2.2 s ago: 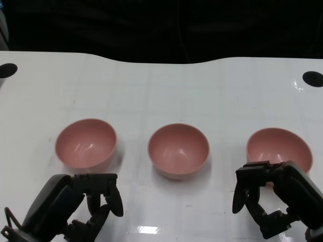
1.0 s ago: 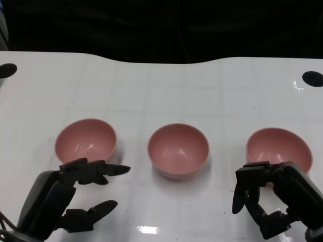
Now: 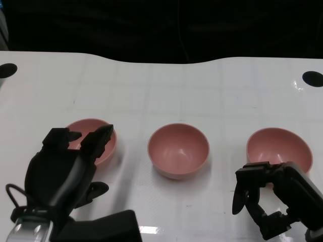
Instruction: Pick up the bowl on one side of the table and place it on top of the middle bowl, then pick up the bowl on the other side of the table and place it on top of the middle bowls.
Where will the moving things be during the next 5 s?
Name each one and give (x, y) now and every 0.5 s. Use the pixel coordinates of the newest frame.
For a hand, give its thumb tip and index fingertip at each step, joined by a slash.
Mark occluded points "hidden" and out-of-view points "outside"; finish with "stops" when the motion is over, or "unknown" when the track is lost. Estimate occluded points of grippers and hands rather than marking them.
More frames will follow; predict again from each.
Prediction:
pink bowl: (86, 146) (86, 146) (80, 144) (100, 137) (128, 128) (155, 118) (170, 128) (181, 142) (180, 149) stops
hand on the left: (108, 187)/(113, 126) (99, 176)/(99, 140) (92, 172)/(92, 153) (110, 166)/(112, 148) (134, 159)/(137, 138) (158, 153)/(162, 129) (167, 160)/(178, 133) (173, 171)/(192, 140) (176, 176)/(197, 125) (156, 188)/(177, 139) (136, 200)/(156, 154)

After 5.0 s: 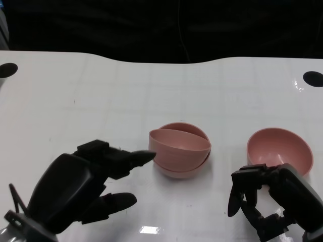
pink bowl: (279, 156) (279, 156) (279, 156) (279, 156) (279, 156) (282, 156) (285, 156) (280, 145) (273, 132) (262, 128) (239, 118)
hand on the left: (136, 200)/(156, 154) (116, 196)/(137, 188) (103, 194)/(121, 206) (104, 196)/(118, 209) (106, 198)/(119, 211) (106, 198)/(120, 211) (107, 197)/(120, 210) stops
hand on the right: (242, 202)/(230, 216) (242, 201)/(230, 215) (241, 190)/(226, 195) (247, 186)/(231, 168) (256, 190)/(243, 144) (265, 192)/(252, 147) (272, 194)/(261, 158) (268, 183)/(257, 156) (260, 168)/(249, 151) (253, 165)/(244, 153) (234, 155)/(226, 143)

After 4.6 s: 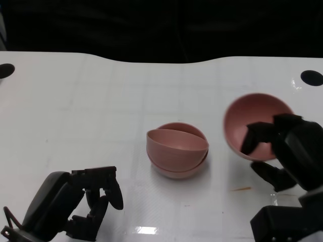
pink bowl: (259, 127) (234, 115) (220, 105) (203, 106) (185, 123) (179, 127) (180, 134) (180, 136) stops
hand on the left: (106, 197)/(122, 209) (108, 197)/(123, 209) (109, 197)/(124, 210) (110, 198)/(125, 210) stops
hand on the right: (251, 164)/(243, 153) (230, 153)/(222, 140) (216, 143)/(210, 129) (202, 142)/(196, 126) (193, 153)/(181, 135) (187, 149)/(164, 126) (189, 147)/(167, 122) (200, 156)/(179, 129) (211, 167)/(191, 139) (223, 178)/(204, 150) (237, 186)/(220, 177)

